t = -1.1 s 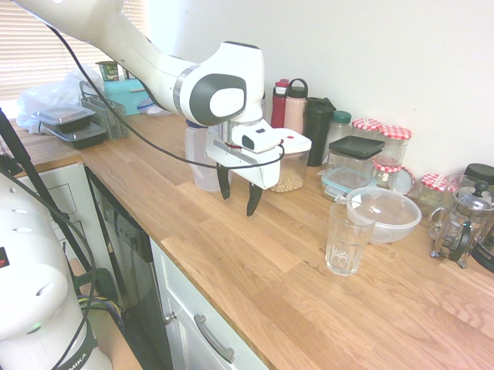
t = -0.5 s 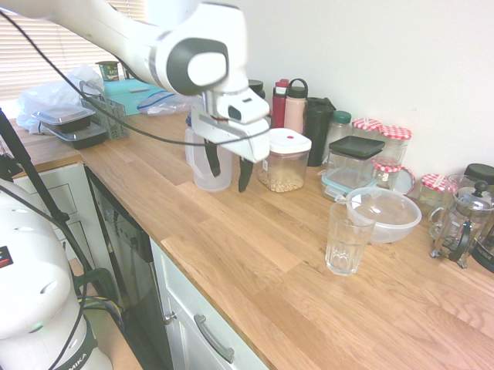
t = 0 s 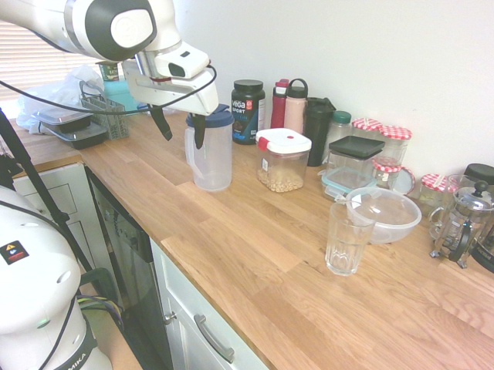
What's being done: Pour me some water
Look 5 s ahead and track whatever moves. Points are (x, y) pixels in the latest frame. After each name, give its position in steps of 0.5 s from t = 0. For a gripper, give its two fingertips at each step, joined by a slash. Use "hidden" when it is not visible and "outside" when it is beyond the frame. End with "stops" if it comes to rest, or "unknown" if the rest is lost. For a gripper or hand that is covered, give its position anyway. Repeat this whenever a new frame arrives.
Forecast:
clear plastic pitcher with blue lid: (210, 147) (210, 147) (210, 147) (210, 147) (210, 148) (200, 138) (209, 147) (241, 186) (282, 225) (331, 245) (379, 250)
gripper: (200, 143)/(171, 135) (196, 143)/(171, 137) (201, 142)/(181, 137) (201, 145)/(190, 142) (198, 144)/(196, 144) (187, 127)/(185, 127) (194, 130)/(191, 130) (246, 181)/(242, 181) (285, 221)/(280, 221) (340, 235)/(335, 234) (410, 210)/(405, 211)

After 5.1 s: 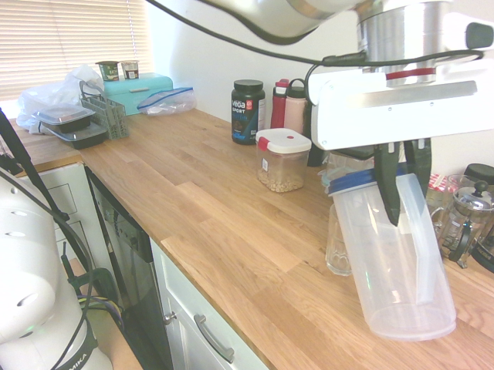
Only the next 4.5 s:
clear plastic pitcher with blue lid: (392, 251) (409, 254) (409, 254) (401, 244) (336, 199) (253, 154) (235, 155) (217, 156) stops
gripper: (407, 213)/(403, 214) (421, 205)/(416, 206) (409, 200)/(404, 201) (405, 197)/(400, 198) (347, 173)/(342, 174) (237, 125)/(233, 126) (203, 136)/(201, 135) (191, 150)/(189, 150) (200, 150)/(198, 150) (203, 153)/(201, 152)

